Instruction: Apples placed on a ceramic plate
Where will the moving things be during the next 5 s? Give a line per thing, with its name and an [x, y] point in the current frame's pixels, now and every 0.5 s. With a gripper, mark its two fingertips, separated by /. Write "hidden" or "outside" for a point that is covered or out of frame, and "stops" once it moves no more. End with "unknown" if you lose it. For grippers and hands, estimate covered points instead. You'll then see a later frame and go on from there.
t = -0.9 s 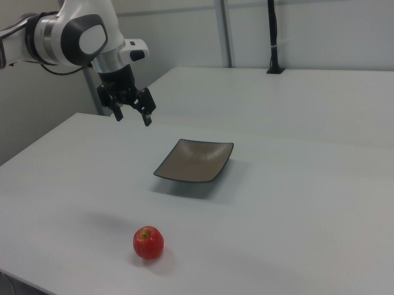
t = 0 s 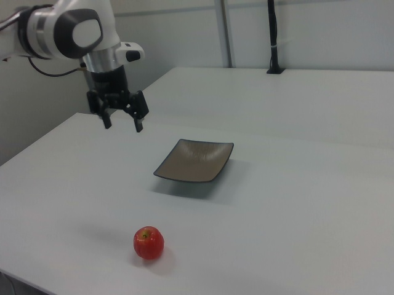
red apple: [148, 243] [148, 243] [148, 243] [148, 243] [148, 243] [147, 229] [142, 194] [138, 158] [147, 142] [168, 143] [185, 147]
gripper: [141, 131]/[112, 128] [136, 142]/[100, 143] [157, 183]/[120, 184] [164, 226]/[129, 230] [165, 243]/[132, 252] [166, 248]/[136, 258] [167, 239]/[143, 247] [157, 177]/[130, 181] [157, 145]/[130, 146] [185, 140]/[164, 140] [199, 157]/[179, 156]

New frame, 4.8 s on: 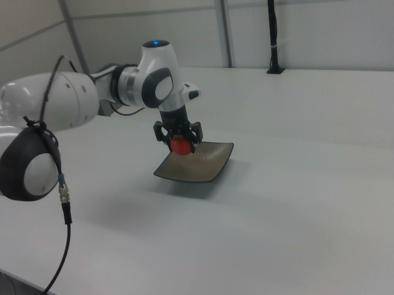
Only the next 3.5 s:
red apple: [182, 143] [189, 153] [194, 157] [197, 160] stops
gripper: [194, 152]/[174, 151] [203, 162]/[184, 162] [205, 167]/[186, 167] [210, 165]/[186, 166] [200, 134]/[176, 137] [165, 97]/[138, 97] [136, 114]/[109, 109] [141, 123]/[114, 118]

